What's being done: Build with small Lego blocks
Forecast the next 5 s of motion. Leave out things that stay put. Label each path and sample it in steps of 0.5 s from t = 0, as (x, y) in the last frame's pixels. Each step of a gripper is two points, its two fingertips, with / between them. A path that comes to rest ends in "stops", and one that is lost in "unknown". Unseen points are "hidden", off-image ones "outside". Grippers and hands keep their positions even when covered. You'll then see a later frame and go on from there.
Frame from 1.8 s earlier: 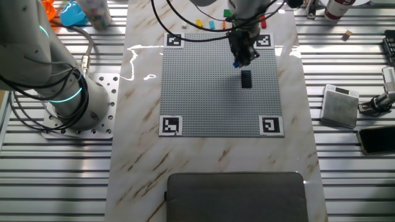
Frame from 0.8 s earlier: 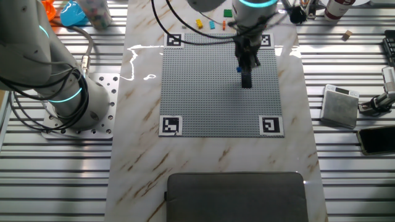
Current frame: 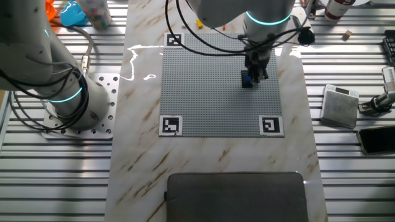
blue Lego brick: (254, 79) (253, 80) (252, 81) (250, 83) (249, 84) stops
gripper: (252, 77)/(253, 81) (251, 78)/(252, 81) (251, 79)/(252, 82) (248, 81)/(248, 84) (247, 82)/(247, 85) (246, 82)/(246, 86) (246, 82)/(246, 86) (246, 82)/(246, 85) (246, 82)/(246, 86) (245, 76)/(248, 91) (244, 76)/(251, 93)

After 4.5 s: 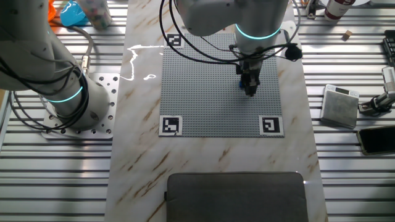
gripper: (245, 76)/(248, 91) (244, 76)/(251, 93) (246, 84)/(249, 89) (247, 83)/(247, 83) (247, 79)/(247, 79) (248, 79)/(248, 79) stops

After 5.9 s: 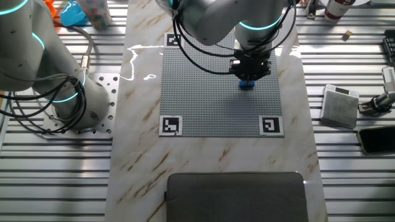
gripper: (248, 82)/(248, 82) (248, 82)/(248, 82) (248, 83)/(248, 83) (248, 83)/(248, 83) (249, 82)/(249, 82) (249, 82)/(249, 82) (248, 82)/(248, 82) (247, 80)/(247, 80) (245, 76)/(245, 76) stops

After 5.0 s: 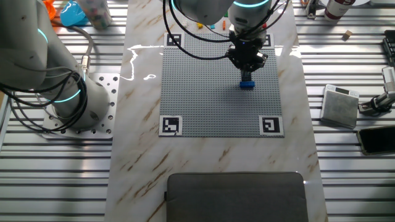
gripper: (245, 74)/(245, 74) (245, 74)/(245, 74) (245, 74)/(245, 74) (246, 64)/(246, 64) (245, 45)/(245, 45) (244, 38)/(244, 38) (244, 38)/(244, 38) (244, 37)/(244, 37) (248, 20)/(248, 20) (251, 14)/(251, 14) (251, 14)/(251, 14)

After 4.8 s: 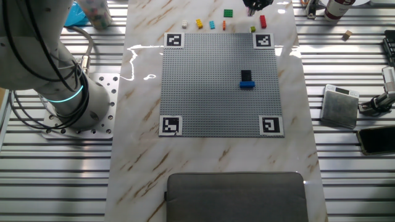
gripper: (251, 14)/(251, 14) (251, 14)/(251, 14) (251, 14)/(251, 14) (251, 15)/(251, 15) (254, 17)/(254, 17) (257, 17)/(257, 17) (259, 17)/(261, 17) (258, 18)/(264, 18) stops

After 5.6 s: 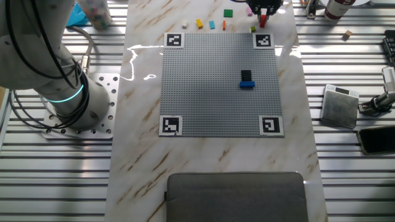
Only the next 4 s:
red Lego brick: (263, 21) (260, 22) (257, 22) (251, 28) (244, 35) stops
gripper: (261, 19)/(265, 19) (260, 17)/(264, 17) (255, 21)/(259, 21) (247, 29)/(251, 29) (242, 33)/(246, 34) stops

